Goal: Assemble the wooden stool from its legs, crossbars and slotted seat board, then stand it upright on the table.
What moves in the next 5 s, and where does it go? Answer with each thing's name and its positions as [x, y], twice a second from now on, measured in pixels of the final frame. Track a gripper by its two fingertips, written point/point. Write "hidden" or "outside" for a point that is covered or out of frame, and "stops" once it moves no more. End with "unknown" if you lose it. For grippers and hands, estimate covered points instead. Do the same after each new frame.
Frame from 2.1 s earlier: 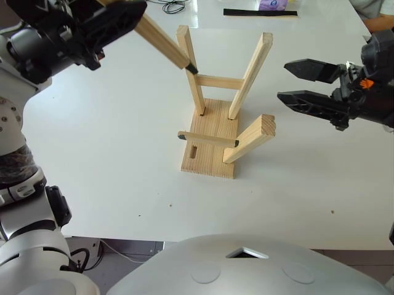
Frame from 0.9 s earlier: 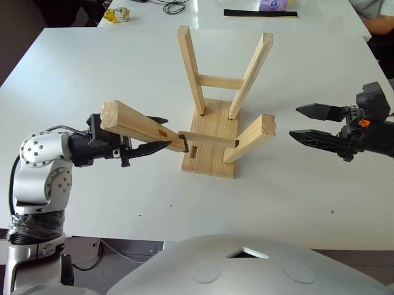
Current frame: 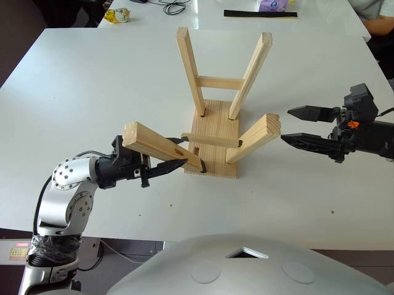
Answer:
wooden stool leg: [165, 149] [160, 148] [162, 147] [159, 150] [158, 146] [162, 142] [166, 141] [169, 142] [173, 144] [181, 143] [191, 135]
wooden stool assembly: [220, 114] [220, 114] [220, 114] [220, 115] [218, 116] [218, 115] [218, 117] [220, 121] [222, 122] [225, 121] [230, 115]
left gripper: [188, 160]/[184, 140] [183, 160]/[181, 140] [184, 157]/[183, 138] [181, 160]/[180, 140] [180, 157]/[179, 138] [182, 155]/[181, 136] [186, 156]/[186, 137] [188, 157]/[189, 139] [191, 160]/[193, 142] [197, 159]/[199, 141] [205, 152]/[206, 134]
right gripper: [281, 136]/[287, 111] [278, 139]/[286, 114] [277, 141]/[285, 115] [278, 143]/[285, 116] [278, 146]/[285, 119] [273, 150]/[280, 122] [268, 153]/[276, 124] [264, 155]/[273, 126] [258, 159]/[266, 129] [249, 157]/[255, 126] [246, 153]/[253, 123]

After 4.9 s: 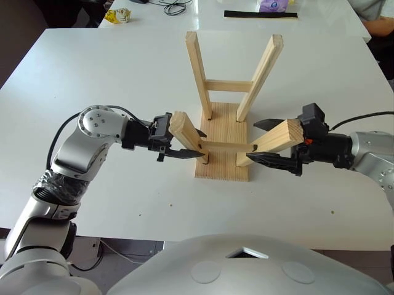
wooden stool leg: [190, 138] [192, 124] [187, 116] [188, 116] [187, 116] [187, 116] [188, 116] [189, 116] [189, 122] [188, 128] [188, 134]
wooden stool assembly: [230, 117] [230, 107] [225, 107] [226, 108] [225, 107] [226, 107] [226, 106] [226, 106] [223, 110] [221, 114] [218, 118]
left gripper: [205, 154]/[207, 136] [205, 144]/[201, 125] [184, 146]/[176, 120] [163, 104]/[139, 81] [186, 6]/[147, 0] [175, 22]/[136, 13] [164, 38]/[126, 25] [153, 54]/[116, 38] [192, 69]/[158, 48] [232, 84]/[200, 58] [272, 99]/[243, 68]
right gripper: [246, 154]/[253, 124] [246, 146]/[255, 119] [249, 143]/[261, 117] [292, 110]/[312, 88] [265, 44]/[294, 25] [290, 50]/[322, 37] [315, 56]/[350, 49] [340, 61]/[377, 61] [321, 69]/[356, 68] [303, 76]/[335, 74] [284, 84]/[314, 80]

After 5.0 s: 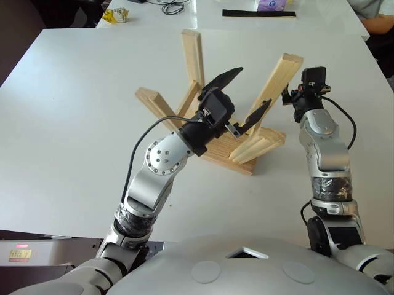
wooden stool leg: [188, 134] [221, 138] [254, 142] [260, 142] [260, 142] [261, 142] [261, 142] [260, 140] [262, 139] [266, 122] [271, 101]
left gripper: [272, 99]/[243, 68] [237, 113]/[218, 82] [203, 127]/[194, 97] outside [142, 140]/[140, 134] [153, 146]/[153, 143] [160, 147]/[160, 146] [164, 152]/[164, 150] [168, 151]/[168, 149] [168, 155]/[168, 153] [167, 162]/[167, 160]
right gripper: [284, 84]/[314, 80] [308, 85]/[335, 82] [332, 86]/[355, 84] [324, 105]/[334, 103] [298, 143]/[303, 139] [275, 163]/[276, 160] [266, 164]/[267, 162] [259, 164]/[259, 163] [260, 160]/[260, 158] [267, 159]/[267, 157] [274, 160]/[275, 158]

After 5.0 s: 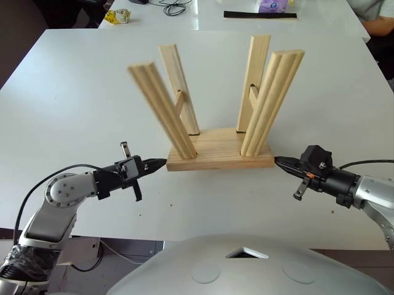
wooden stool leg: [271, 101] [267, 107] [264, 112] [262, 116] [263, 115] [265, 112] [265, 109] [263, 106] [256, 99] [251, 92] [253, 98]
wooden stool assembly: [218, 119] [219, 125] [220, 130] [221, 134] [222, 133] [224, 129] [224, 125] [222, 123] [219, 121] [216, 117] [217, 123]
left gripper: [167, 162]/[167, 160] [161, 170]/[160, 165] [155, 178]/[153, 170] [157, 182]/[156, 171] [170, 178]/[168, 166] [175, 172]/[171, 155] [180, 165]/[173, 149] [184, 165]/[177, 150] [183, 166]/[178, 153] [182, 165]/[177, 153] [180, 171]/[176, 159]
right gripper: [274, 160]/[275, 158] [277, 172]/[279, 166] [280, 183]/[283, 174] [276, 188]/[281, 178] [264, 187]/[271, 176] [260, 186]/[267, 175] [259, 184]/[265, 173] [258, 180]/[263, 172] [262, 170]/[265, 165] [271, 163]/[275, 154] [272, 168]/[276, 154]

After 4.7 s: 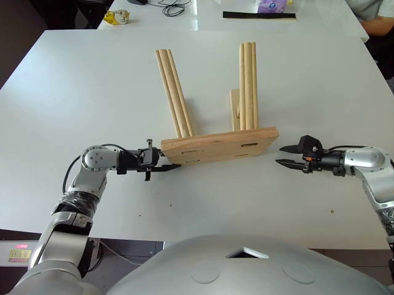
wooden stool leg: [249, 88] [256, 104] [260, 112] [270, 111] [286, 107] [301, 102] [297, 102] [288, 89] [291, 88] [297, 90] [303, 92]
wooden stool assembly: [215, 116] [219, 127] [221, 134] [227, 136] [238, 139] [248, 142] [254, 143] [249, 124] [254, 110] [261, 97] [269, 85]
left gripper: [182, 165]/[177, 153] [179, 175]/[175, 163] [178, 180]/[173, 167] [177, 183]/[173, 169] [178, 188]/[172, 173] [178, 193]/[172, 176] [178, 197]/[173, 182] [165, 179]/[160, 171] [171, 147]/[165, 146] [183, 113]/[176, 118] [195, 78]/[186, 90]
right gripper: [275, 160]/[279, 149] [270, 174]/[274, 158] [261, 182]/[266, 166] [263, 189]/[269, 172] [275, 196]/[280, 178] [286, 203]/[292, 184] [313, 207]/[317, 189] [342, 185]/[339, 174] [339, 160]/[337, 155] [328, 136]/[328, 138] [318, 112]/[320, 120]

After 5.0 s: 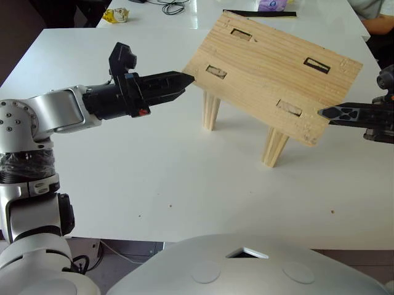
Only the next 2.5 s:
wooden stool leg: [303, 92] [308, 88] [313, 85] [314, 83] [316, 82] [317, 80]
wooden stool assembly: [269, 85] [276, 79] [284, 74] [285, 73] stops
left gripper: [195, 78]/[186, 90] [180, 78]/[160, 81] [165, 78]/[134, 71] [163, 87]/[131, 82] [160, 95]/[129, 92] [158, 104]/[127, 103]
right gripper: [318, 112]/[320, 120] [311, 117]/[327, 116] [303, 123]/[333, 113] [303, 124]/[332, 114] [302, 125]/[331, 116] [301, 125]/[329, 117]

